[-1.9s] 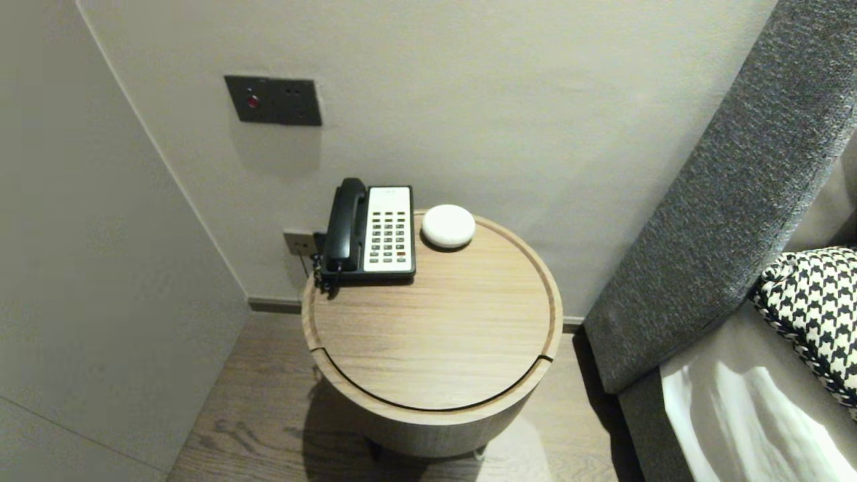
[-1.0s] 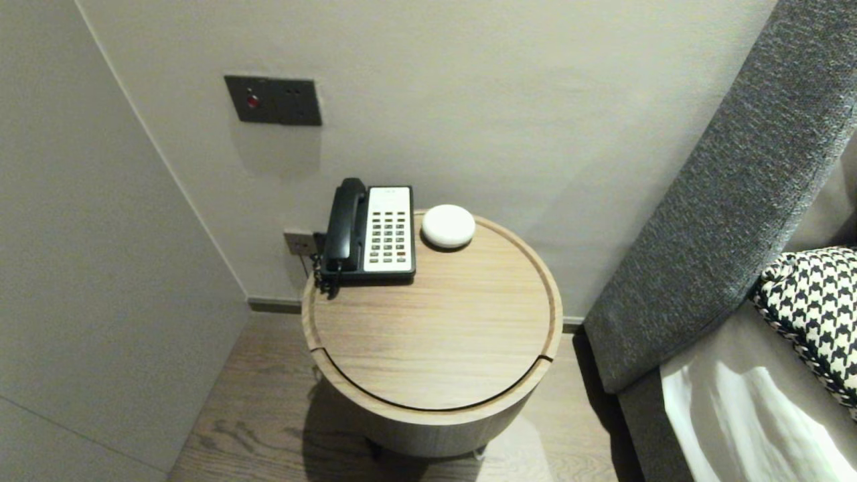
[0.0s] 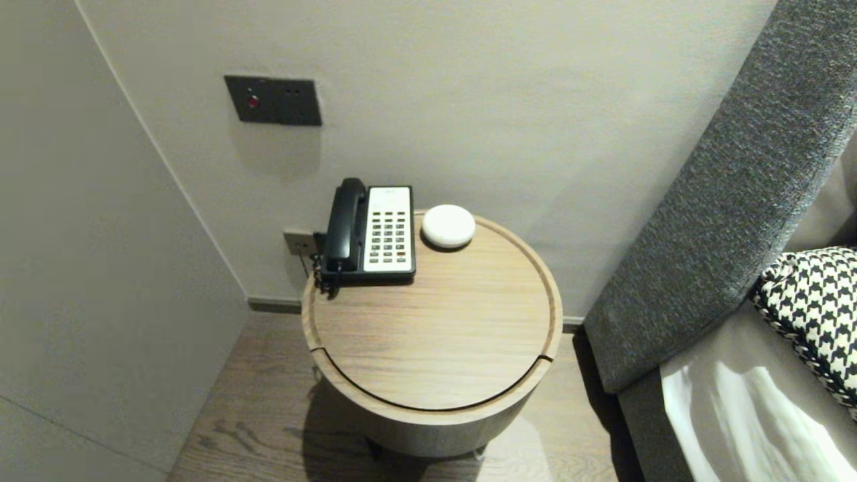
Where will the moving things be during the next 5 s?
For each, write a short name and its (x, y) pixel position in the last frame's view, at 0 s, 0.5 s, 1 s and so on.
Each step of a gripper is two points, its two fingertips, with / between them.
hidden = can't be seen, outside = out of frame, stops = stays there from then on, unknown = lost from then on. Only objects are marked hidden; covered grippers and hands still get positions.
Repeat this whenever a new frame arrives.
wooden nightstand drawer: (430, 370) (430, 370) (430, 370) (430, 370) (430, 370) (430, 370) (430, 370) (430, 370) (430, 370) (430, 370) (430, 387)
robot's left gripper: outside outside outside outside (75, 417)/(77, 417) (233, 409)/(234, 408) (304, 372)/(305, 371) (324, 365)/(325, 365) (339, 359)/(340, 359) (345, 365)/(347, 365) (347, 394)/(348, 394)

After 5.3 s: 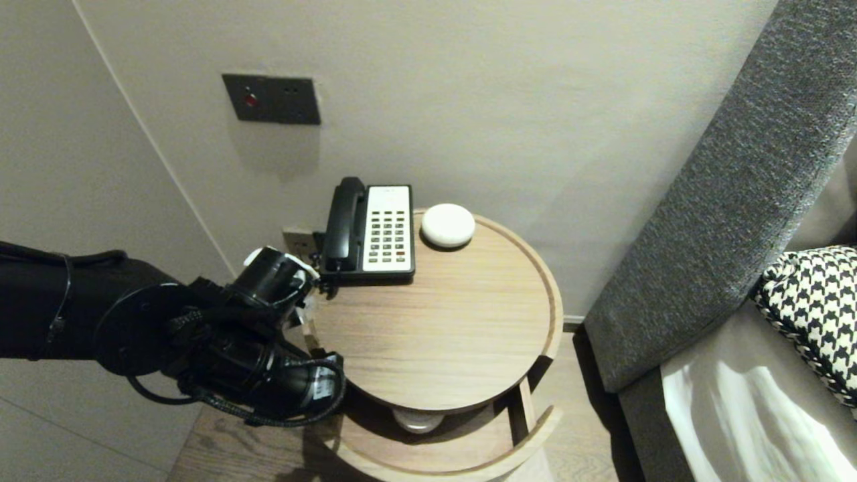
wooden nightstand drawer: (430, 411) (430, 440) (430, 440) (430, 443) (430, 446) (430, 454) (430, 471) stops
white cylindrical device: (418, 406) (418, 438) (418, 438) (418, 441) (418, 444) (417, 453) (416, 475) (416, 481) (416, 481) (416, 481) hidden
robot's left gripper: (340, 413)/(341, 413) (323, 459)/(325, 459) outside (334, 473)/(335, 473) (355, 468)/(356, 468) outside outside outside (383, 460)/(384, 461) (372, 460)/(414, 478) (392, 469)/outside

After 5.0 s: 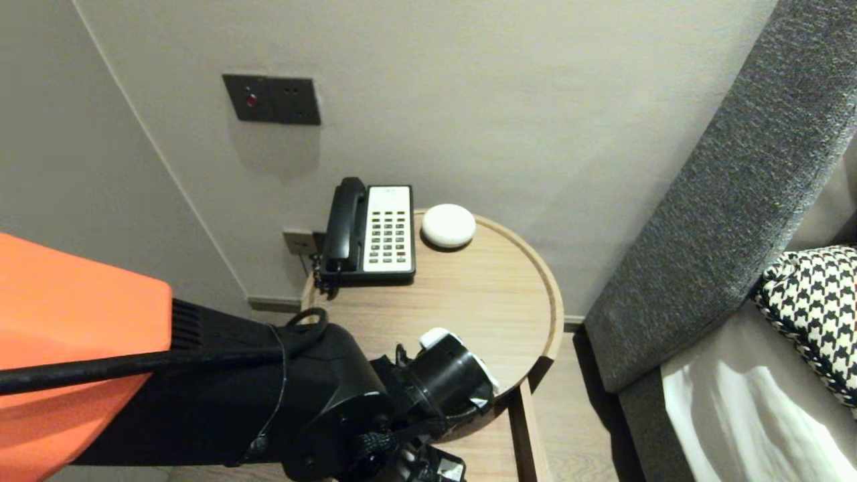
white cylindrical device: hidden hidden hidden hidden hidden hidden hidden hidden hidden (419, 439) (385, 355)
robot's left gripper: (392, 469)/outside (388, 472)/outside (397, 461)/outside (401, 470)/outside (400, 478)/outside outside outside outside outside (391, 437)/(464, 468) (367, 344)/(429, 345)

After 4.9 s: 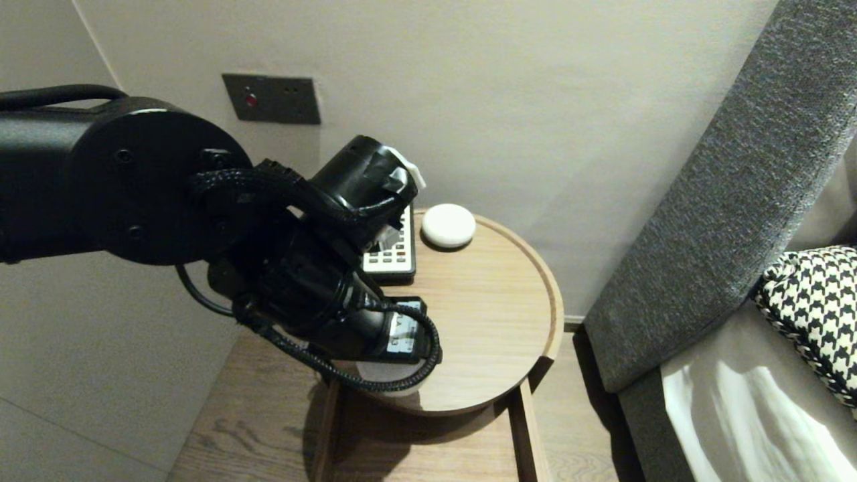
white cylindrical device: (388, 361) (377, 338) (370, 344) (376, 349) stops
robot's left gripper: (370, 355)/(436, 361) (355, 338)/(414, 336) (346, 343)/(405, 344) (355, 349)/(412, 349) (357, 348)/(414, 348) (353, 347)/(418, 347) (349, 330)/(422, 327) (312, 300)/(364, 296) (224, 436)/(226, 436) outside outside

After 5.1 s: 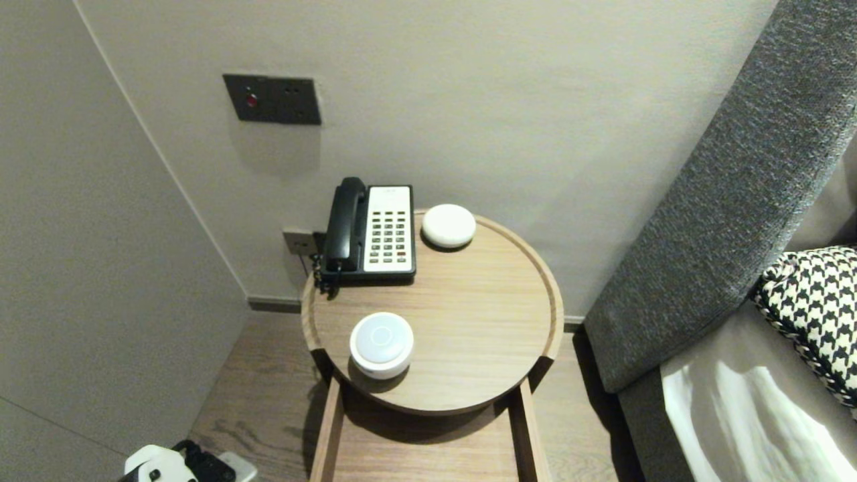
wooden nightstand drawer: (430, 477) (430, 477) (430, 464) (430, 434) (430, 403) (430, 380) (430, 370) stops
robot's left gripper: outside outside outside outside (346, 453)/(347, 453) (354, 430)/(355, 430) (354, 413)/(355, 413) (332, 433)/(333, 433) (261, 461)/(263, 461) (120, 435)/(122, 435) outside

